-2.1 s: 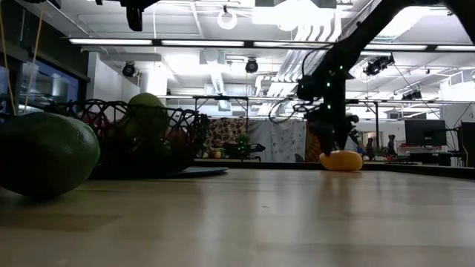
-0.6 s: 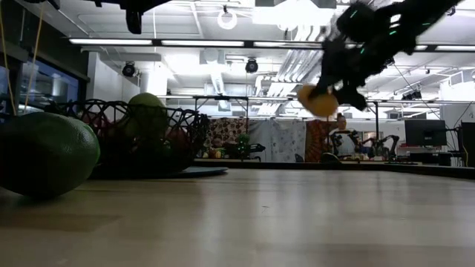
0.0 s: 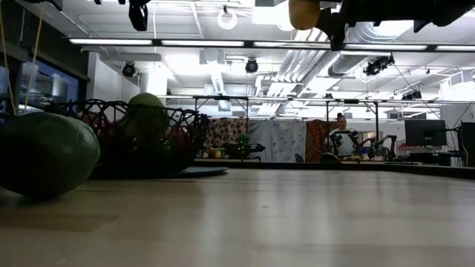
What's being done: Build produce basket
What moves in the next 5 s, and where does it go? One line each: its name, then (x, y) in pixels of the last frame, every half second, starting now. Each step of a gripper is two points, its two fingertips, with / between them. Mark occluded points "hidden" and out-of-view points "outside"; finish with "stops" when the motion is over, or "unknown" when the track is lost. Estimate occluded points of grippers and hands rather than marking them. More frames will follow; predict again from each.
yellow-orange mango: (304, 10) (301, 11) (284, 12) (261, 11) (255, 6) (256, 4) (256, 4) (256, 4) (256, 3) (244, 8) (195, 13)
robot's right gripper: outside/(295, 17) outside/(295, 17) outside/(274, 17) outside/(252, 19) outside/(247, 12) outside/(247, 10) outside/(247, 11) outside/(247, 12) outside/(247, 13) outside/(257, 25) outside/(305, 25)

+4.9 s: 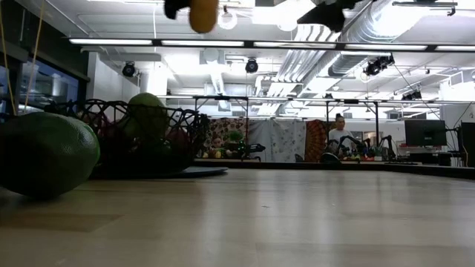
yellow-orange mango: (203, 10) (161, 22) (159, 18) (155, 31) (148, 50) hidden hidden hidden hidden hidden hidden
robot's left gripper: outside (171, 12)/(172, 0) (168, 6)/outside (167, 15)/(170, 1) (159, 74)/(166, 72) (147, 123)/(153, 126) (147, 130)/(155, 133) (165, 89)/(177, 87) (181, 6)/outside (173, 3)/outside (173, 4)/outside
robot's right gripper: outside/(295, 20) (311, 9)/(314, 35) (314, 17)/(317, 44) (311, 15)/(316, 48) (304, 24)/(312, 54) (302, 28)/(311, 59) (302, 28)/(311, 59) (301, 20)/(309, 52) (301, 7)/(305, 41) outside/(303, 33) outside/(303, 29)

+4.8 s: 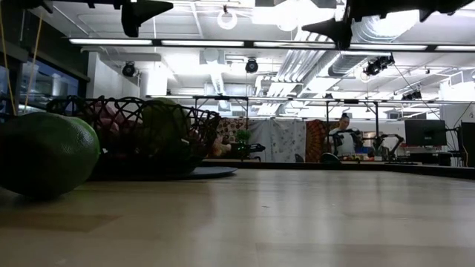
round red fruit: hidden hidden hidden hidden hidden hidden hidden (295, 46) (281, 32) (275, 18) (269, 23)
robot's left gripper: (173, 4)/outside (173, 5)/outside (173, 5)/outside (173, 5)/outside (173, 5)/outside (173, 5)/outside (173, 5)/outside (173, 6)/outside (173, 0)/outside (173, 1)/outside (199, 7)/outside
robot's right gripper: outside/(301, 27) (428, 17)/(411, 68) outside outside outside outside outside (280, 38)/(284, 64) (266, 1)/(266, 36) outside/(265, 33) (258, 4)/(259, 43)

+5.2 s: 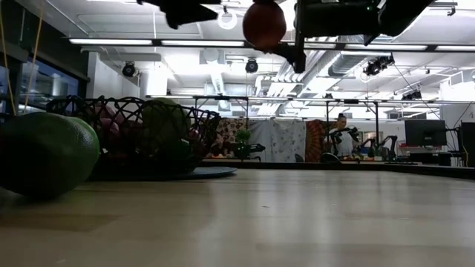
round red fruit: (264, 25) (263, 21) (263, 21) (263, 20) (263, 18) (263, 15) (263, 13) (263, 13) (263, 14) (253, 18) (228, 19)
robot's left gripper: (217, 16)/(221, 3) (238, 27)/(245, 16) (241, 23)/(246, 11) (240, 19)/(250, 4) (251, 24)/(260, 9) (263, 22)/(274, 9) (267, 19)/(278, 9) (268, 19)/(278, 10) (267, 19)/(278, 10) (264, 24)/(275, 14) (224, 26)/(233, 12)
robot's right gripper: (253, 4)/(254, 44) outside/(253, 39) outside/(253, 39) outside/(253, 39) (253, 0)/(253, 40) outside/(251, 30) outside/(252, 31) outside/(252, 31) outside/(252, 33) outside/(252, 39) outside/(275, 38)

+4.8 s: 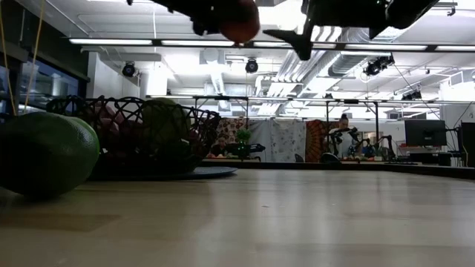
round red fruit: (238, 21) (212, 17) (185, 12) (167, 14) (179, 74) (182, 114) (183, 127) (183, 134) stops
robot's left gripper: (244, 30)/(253, 20) (197, 17)/outside (173, 15)/outside (173, 28)/outside (178, 83)/(195, 76) (172, 120)/(188, 124) (175, 123)/(188, 127) (177, 107)/(193, 108) (188, 25)/(198, 1) (185, 16)/outside (185, 14)/outside
robot's right gripper: outside/(262, 30) (299, 7)/(299, 44) (322, 17)/(328, 45) (326, 20)/(331, 50) (325, 18)/(331, 48) (325, 19)/(332, 50) (325, 19)/(331, 50) (325, 19)/(331, 50) outside/(322, 23) outside/(316, 31) (306, 11)/(305, 36)

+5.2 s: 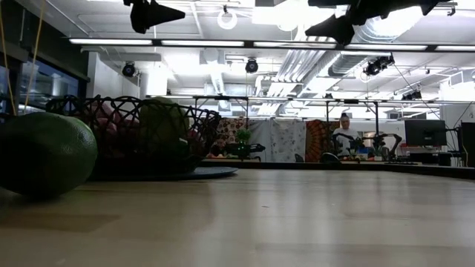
bright green fruit: hidden hidden hidden hidden hidden hidden (71, 148) (77, 146) (81, 110) (99, 0) hidden
robot's left gripper: (185, 14)/outside (143, 50)/(164, 14) (18, 81)/(66, 63) (43, 113)/(87, 113) (35, 132)/(82, 136) (45, 140)/(94, 143) (52, 154)/(101, 160) (58, 157)/(102, 161) (66, 137)/(102, 134) outside outside
robot's right gripper: (308, 6)/(305, 33) (309, 10)/(307, 38) (309, 11)/(308, 41) (309, 12)/(308, 41) (309, 12)/(308, 41) (309, 11)/(308, 41) (309, 11)/(308, 42) (309, 11)/(308, 42) (309, 11)/(308, 42) (308, 9)/(308, 41) outside/(300, 14)

